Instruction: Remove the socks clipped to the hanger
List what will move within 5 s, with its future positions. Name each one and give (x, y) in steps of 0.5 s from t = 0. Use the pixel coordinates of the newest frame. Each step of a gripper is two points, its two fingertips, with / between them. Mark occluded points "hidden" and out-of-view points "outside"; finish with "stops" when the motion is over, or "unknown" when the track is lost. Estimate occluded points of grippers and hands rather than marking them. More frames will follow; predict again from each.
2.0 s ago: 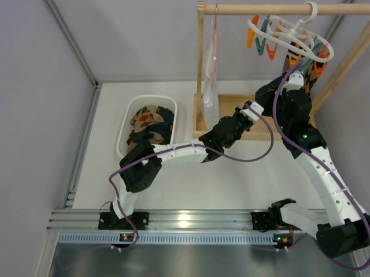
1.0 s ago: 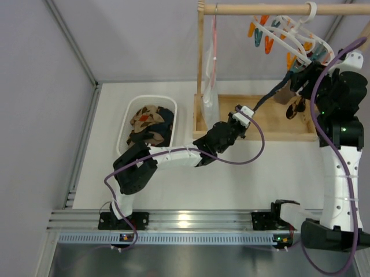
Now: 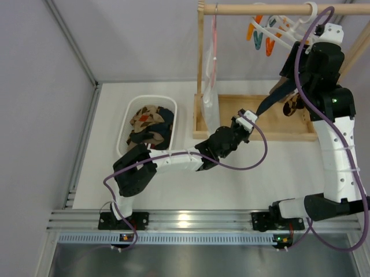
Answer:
dark navy sock: (275, 96) (275, 96) (275, 96) (275, 95) (254, 123) (242, 137) (196, 136) (163, 134) (155, 134) stops
brown and tan argyle sock: (297, 98) (296, 95) (297, 97) (296, 94) (296, 96) (298, 95) (302, 90) (302, 90) (301, 91) stops
robot's left gripper: (255, 120)/(255, 120) (254, 119)/(254, 119) (254, 120)/(254, 120) (255, 120)/(255, 120) (254, 121)/(254, 121) (238, 133)/(238, 133) (192, 129)/(192, 129) (143, 121)/(143, 121) (151, 137)/(153, 136) (139, 135)/(156, 127) (168, 143)/(188, 142)
robot's right gripper: (287, 62)/(303, 66) (291, 63)/(307, 66) (291, 64)/(305, 67) (294, 64)/(303, 66) (295, 66)/(301, 67) (283, 81)/(306, 85) (280, 102)/(307, 106) (280, 107)/(307, 111) (271, 112)/(296, 115) (271, 112)/(296, 115) (294, 104)/(318, 114)

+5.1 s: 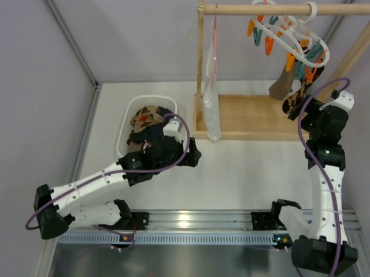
brown and tan argyle sock: (300, 92) (300, 92) (300, 91) (292, 95) (284, 99) (285, 95) (284, 95) (280, 102) (275, 110) (259, 108) (249, 105)
taupe sock with striped cuff: (286, 80) (286, 80) (286, 80) (290, 78) (296, 77) (292, 80) (296, 83) (293, 91) (290, 99) (285, 93) (280, 98)
robot's left gripper: (180, 151)/(200, 154) (216, 165)/(232, 178) (214, 164)/(229, 178) (219, 147)/(237, 160) (249, 109)/(264, 126) (259, 106)/(270, 120) (262, 105)/(262, 105) (259, 120)/(259, 120) (263, 126)/(263, 126) (251, 127)/(251, 127) (244, 122)/(244, 122)
robot's right gripper: (296, 108)/(318, 119) (295, 109)/(311, 118) (296, 97)/(304, 100) (289, 96)/(289, 96) (272, 102)/(272, 102) (267, 104)/(268, 104) (260, 102)/(277, 108) (288, 102)/(315, 108) (280, 80)/(304, 85) (269, 85)/(291, 83) (262, 80)/(279, 77)

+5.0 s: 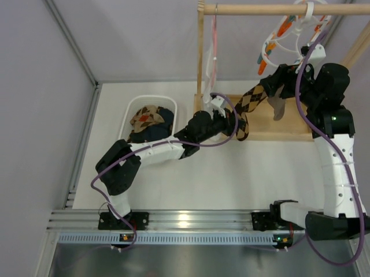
brown and tan argyle sock: (249, 106) (251, 104) (250, 103) (241, 123) (217, 149) (178, 143) (161, 133) (145, 135) (144, 143) (144, 145) (146, 145)
taupe sock with striped cuff: (280, 98) (279, 94) (278, 95) (277, 96) (282, 107) (283, 122) hidden (280, 99) (293, 96) (288, 93) (290, 98)
white round hanger with coloured clips: (295, 35) (296, 35) (297, 37) (299, 39) (296, 46) (300, 61) (302, 49) (298, 44) stops
wooden clothes rack: (271, 78) (271, 78) (271, 78) (271, 78) (271, 82) (271, 88) (272, 82) stops
pink hanger with white cloth: (212, 81) (212, 81) (212, 81) (212, 81) (212, 85) (213, 91) (213, 82) (212, 79) stops
robot's left gripper: (244, 122)/(244, 122) (243, 123)/(243, 123) (243, 122)/(243, 123) (244, 125)/(244, 125) (238, 159)/(238, 160) (176, 135)/(176, 135) (170, 127)/(170, 127) (149, 128)/(149, 128) (148, 141)/(153, 137) (144, 139)/(159, 131) (150, 135)/(166, 131)
robot's right gripper: (262, 80)/(279, 77) (272, 74)/(286, 71) (267, 73)/(276, 70) (269, 71)/(272, 70) (264, 84)/(283, 80) (271, 103)/(292, 100) (271, 77)/(292, 76) (271, 74)/(293, 68) (268, 85)/(290, 76) (264, 98)/(283, 86) (283, 101)/(310, 96)

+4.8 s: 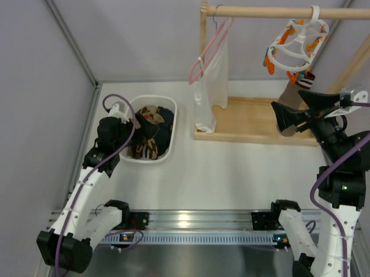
taupe sock with striped cuff: (292, 102) (287, 92) (287, 95) (287, 97) (281, 98) (270, 99) (268, 100) (273, 99) (276, 100) (270, 101) (264, 103)
robot's left gripper: (142, 134)/(158, 127) (181, 151)/(200, 155) (168, 138)/(188, 137) (181, 151)/(198, 159) (183, 155)/(198, 164) (214, 138)/(230, 149) (233, 113)/(250, 128) (247, 116)/(247, 116) (248, 122)/(248, 122) (246, 129)/(246, 129) (245, 132)/(245, 132)
robot's right gripper: (274, 100)/(299, 89) (284, 120)/(309, 122) (283, 121)/(307, 126) (278, 104)/(300, 108) (274, 107)/(274, 107) (257, 104)/(257, 104) (248, 106)/(248, 106) (248, 105)/(249, 105) (259, 118)/(280, 122) (289, 90)/(318, 93) (277, 68)/(300, 68)

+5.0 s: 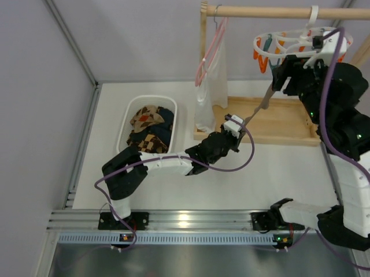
taupe sock with striped cuff: (264, 103) (263, 103) (258, 116) (251, 132) (230, 151) (179, 143) (156, 138) stops
robot's left gripper: (245, 132)/(245, 132) (245, 134)/(245, 134) (246, 134)/(246, 134) (247, 136)/(247, 136) (237, 150)/(237, 150) (173, 133)/(173, 133) (139, 111)/(139, 111) (153, 134)/(153, 134) (134, 119)/(150, 109) (104, 125)/(127, 122) (89, 154)/(114, 156)
robot's right gripper: (275, 68)/(297, 67) (278, 66)/(294, 66) (276, 62)/(287, 62) (279, 59)/(283, 59) (270, 84)/(297, 85) (274, 115)/(300, 115) (269, 123)/(293, 122) (255, 140)/(274, 136) (257, 140)/(276, 136) (286, 145)/(314, 144) (287, 154)/(316, 153)

